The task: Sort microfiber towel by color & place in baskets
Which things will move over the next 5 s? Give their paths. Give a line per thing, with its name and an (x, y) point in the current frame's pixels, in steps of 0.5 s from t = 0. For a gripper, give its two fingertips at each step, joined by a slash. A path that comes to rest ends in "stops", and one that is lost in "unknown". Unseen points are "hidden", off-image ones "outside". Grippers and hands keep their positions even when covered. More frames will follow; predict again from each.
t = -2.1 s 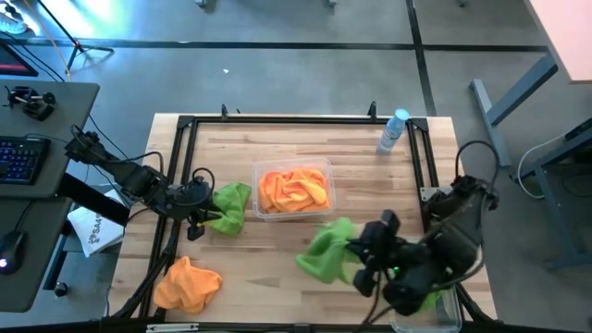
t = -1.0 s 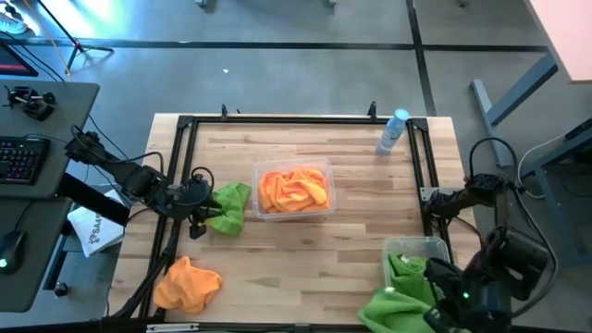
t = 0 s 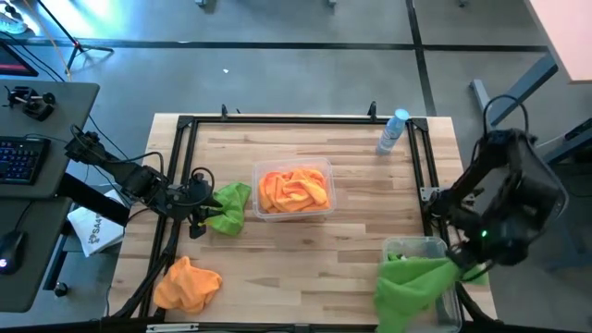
robot's right gripper: (466, 265)/(466, 265) (495, 245)/(495, 245) (448, 251)/(448, 251) (451, 299)/(451, 299) (413, 276)/(413, 276) (415, 283)/(415, 283) (411, 286)/(411, 285) (426, 287)/(425, 278) (398, 263)/(398, 261) (324, 239)/(324, 238) (312, 242)/(312, 242)

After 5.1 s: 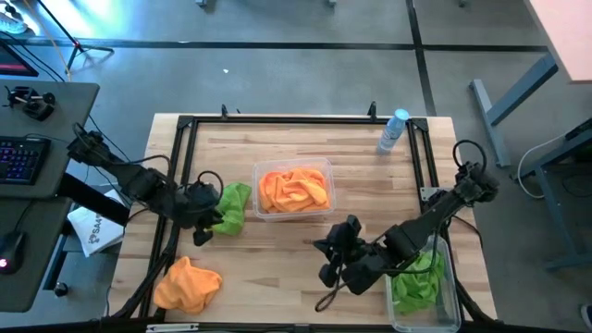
robot's left gripper: (223, 217)/(223, 220) (211, 228)/(211, 228) (213, 241)/(213, 241) (209, 247)/(212, 251) (199, 271)/(200, 275) (193, 283)/(196, 287) (183, 297)/(185, 302) (185, 295)/(187, 299) (181, 300)/(181, 300) (189, 284)/(189, 284) (205, 277)/(208, 284)
robot's right gripper: (314, 244)/(314, 244) (353, 242)/(353, 242) (362, 235)/(362, 235) (357, 241)/(357, 241) stops

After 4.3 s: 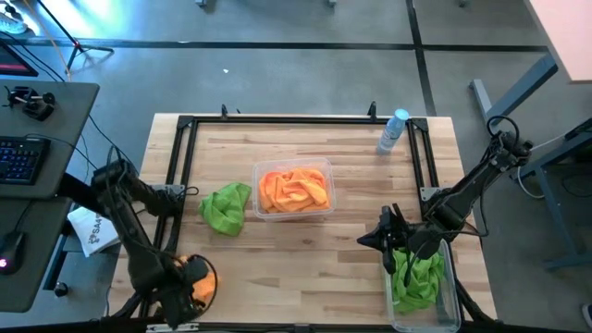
orange microfiber towel: (187, 286) (185, 287) (183, 288) (179, 290) (208, 275) (221, 246) (255, 216) (289, 187) (288, 188) (293, 190) (294, 191)
robot's left gripper: (184, 290)/(184, 290) (201, 276)/(203, 279) (206, 286)/(209, 294) (188, 281)/(188, 282) (200, 264)/(200, 264) (198, 236)/(198, 236) (226, 196)/(226, 196) (270, 167)/(270, 167) (270, 164)/(270, 164) (306, 186)/(306, 186) (303, 195)/(303, 195)
robot's right gripper: (357, 241)/(357, 241) (357, 241)/(357, 241) (357, 241)/(357, 241) (357, 241)/(357, 241) (357, 241)/(357, 241) (357, 241)/(357, 241) (357, 237)/(357, 237) (356, 223)/(356, 223) (355, 214)/(355, 214) (345, 217)/(345, 217) (344, 218)/(344, 218)

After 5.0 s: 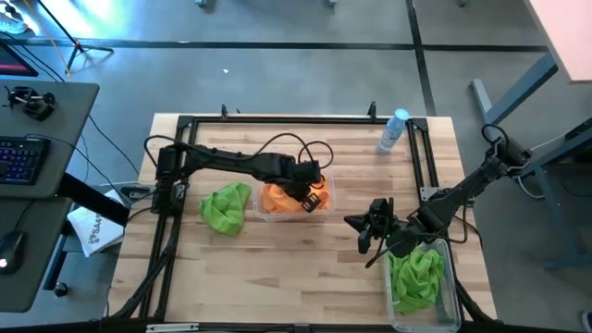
green microfiber towel: (226, 208) (226, 208) (226, 208) (226, 208) (226, 208) (226, 208) (226, 208) (226, 208) (226, 208) (231, 193) (236, 179)
robot's left gripper: (303, 195)/(303, 195) (303, 192)/(304, 193) (301, 184)/(305, 187) (292, 168)/(295, 171) (227, 187)/(229, 192) (200, 200)/(204, 204) (208, 200)/(213, 202) (207, 200)/(211, 203) (211, 204)/(211, 204) (219, 177)/(219, 177) (223, 146)/(223, 146)

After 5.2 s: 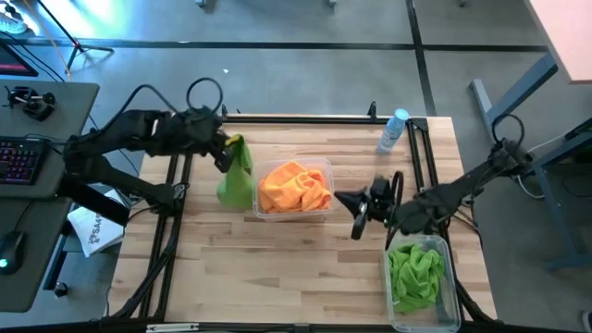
green microfiber towel: (237, 176) (260, 158) (271, 166) (280, 174) (284, 177) (287, 179) (313, 174) (364, 188) (399, 222) (419, 261) (421, 277)
robot's left gripper: (232, 141)/(232, 141) (266, 124)/(266, 124) (289, 145)/(289, 145) (299, 150)/(299, 150) (303, 148)/(303, 148) (304, 152)/(305, 159) (270, 130)/(272, 140) (248, 139)/(250, 148) (230, 155)/(234, 162) (223, 162)/(227, 167) (228, 160)/(232, 165)
robot's right gripper: (334, 194)/(334, 194) (329, 157)/(329, 157) (305, 149)/(310, 140) (298, 160)/(305, 142) (299, 157)/(300, 154) (304, 157)/(304, 157) (325, 152)/(325, 152) (374, 161)/(374, 161) (413, 206)/(413, 206) (445, 259)/(445, 259) (436, 273)/(436, 273)

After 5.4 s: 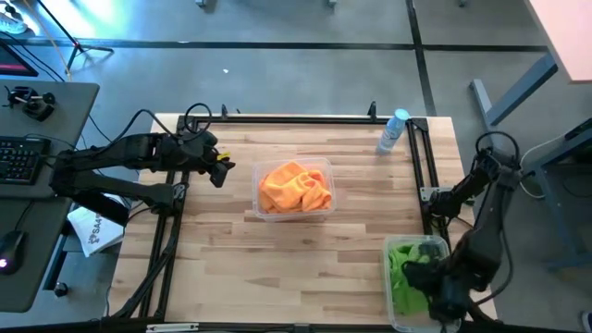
robot's left gripper: (230, 159)/(234, 164) (230, 159)/(234, 164) (229, 159)/(234, 163) (229, 158)/(234, 163) (229, 158)/(234, 163) (229, 158)/(234, 163) (237, 163)/(237, 164) (245, 194)/(245, 194) (231, 194)/(231, 194) stops
robot's right gripper: (421, 287)/(421, 287) (409, 286)/(409, 286) (404, 285)/(404, 285) (411, 292)/(411, 283) (422, 277)/(422, 269) (399, 246)/(399, 244) (371, 216)/(371, 216) (366, 206)/(366, 206) (363, 197)/(363, 197) (360, 187)/(360, 187) (361, 191)/(361, 191)

